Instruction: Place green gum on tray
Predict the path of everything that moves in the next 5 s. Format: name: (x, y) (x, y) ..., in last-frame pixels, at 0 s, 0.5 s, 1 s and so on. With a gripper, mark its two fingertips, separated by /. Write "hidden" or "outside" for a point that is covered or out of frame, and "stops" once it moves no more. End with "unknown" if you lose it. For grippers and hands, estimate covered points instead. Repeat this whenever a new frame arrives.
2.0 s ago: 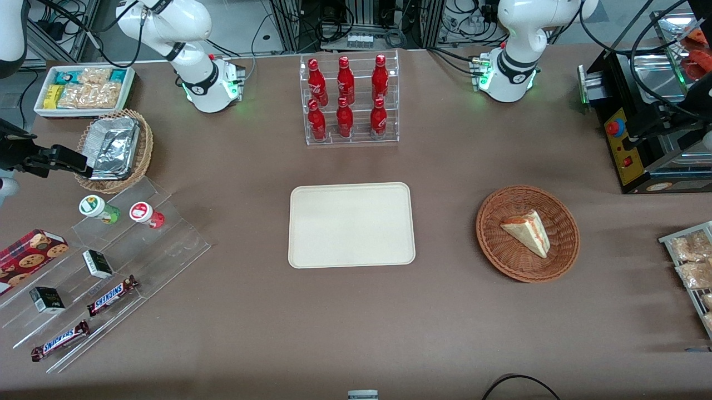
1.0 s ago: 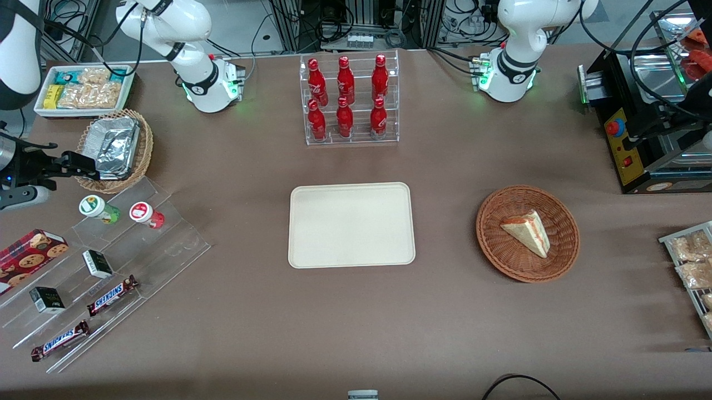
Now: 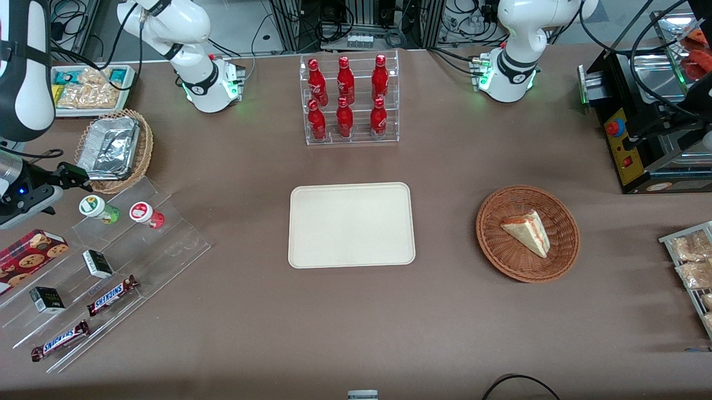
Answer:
green gum bottle with white lid: (99, 209) (99, 209) (99, 209) (99, 209) (99, 209) (99, 209) (98, 208) (79, 196) (118, 181) (195, 171) hidden
gripper: (55, 210)/(90, 190) (62, 213)/(96, 194) (66, 215)/(99, 195) (73, 217)/(106, 198) (77, 219)/(108, 200) (78, 217)/(108, 199) (85, 215)/(105, 204) (62, 200)/(82, 187) (98, 187)/(119, 172) (172, 172)/(195, 162) (265, 178)/(288, 173)

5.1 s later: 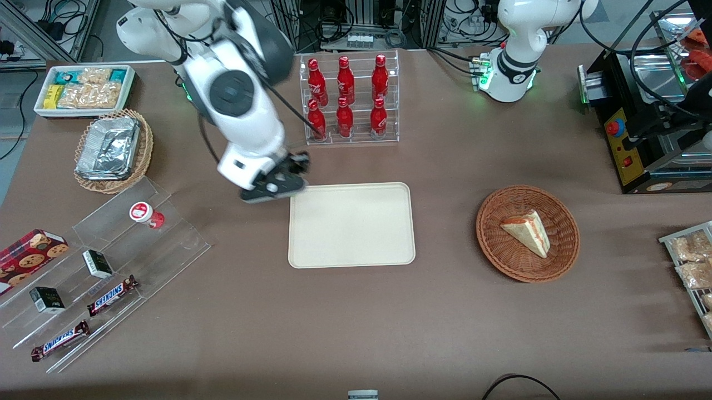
gripper: (273, 181)/(296, 177) (331, 204)/(350, 201) (343, 212)/(361, 210) (346, 213)/(364, 211) (340, 214)/(369, 210) (335, 203)/(366, 199) (298, 171)/(334, 168) (213, 152)/(253, 148) (148, 155)/(188, 156) (95, 160)/(134, 164) (59, 163)/(97, 166)

